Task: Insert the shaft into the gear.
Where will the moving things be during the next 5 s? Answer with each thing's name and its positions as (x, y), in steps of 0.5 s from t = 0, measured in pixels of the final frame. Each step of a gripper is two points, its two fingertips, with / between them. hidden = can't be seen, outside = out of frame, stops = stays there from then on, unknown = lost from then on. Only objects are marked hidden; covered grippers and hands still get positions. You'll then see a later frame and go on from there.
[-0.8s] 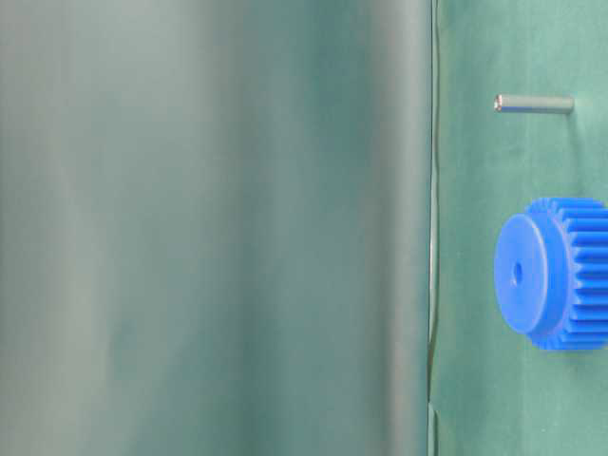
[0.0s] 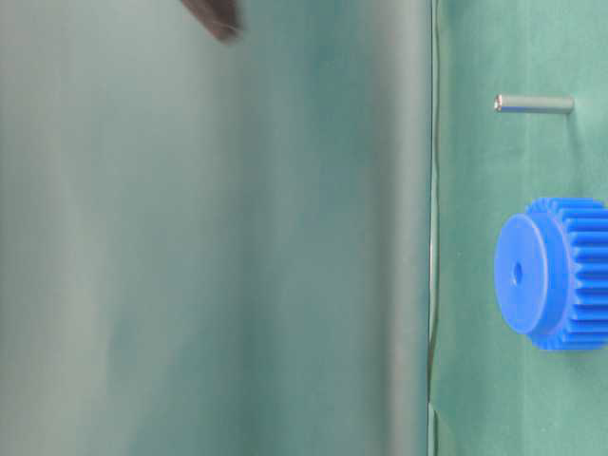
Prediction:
silver metal shaft: (534, 104) (534, 104) (534, 104) (525, 104) (479, 106) (432, 108) (435, 182) (439, 257) (482, 274) (527, 276) (541, 276)
black robot gripper: (234, 36)/(224, 37) (422, 85)/(394, 88) (504, 108)/(480, 110) (503, 111)/(494, 113) (454, 113)/(446, 116) (405, 115)/(398, 118) (408, 191)/(401, 192) (412, 267)/(404, 266) (455, 286)/(447, 284) (502, 288)/(494, 286) (518, 287)/(508, 284)

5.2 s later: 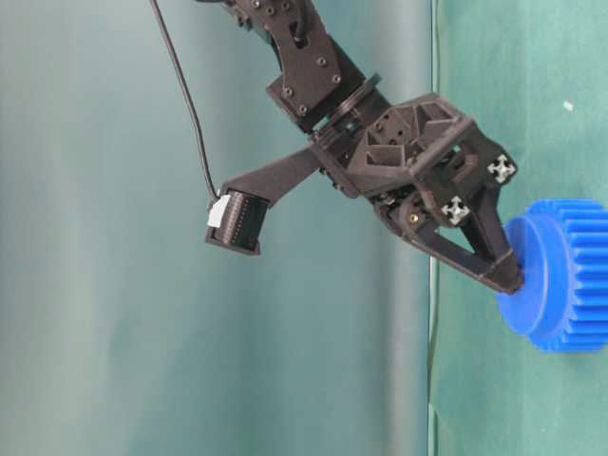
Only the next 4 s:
black robot gripper: (519, 287)/(508, 284) (522, 287)/(494, 279) (419, 292)/(396, 282) (250, 138)/(240, 142) outside outside outside outside outside

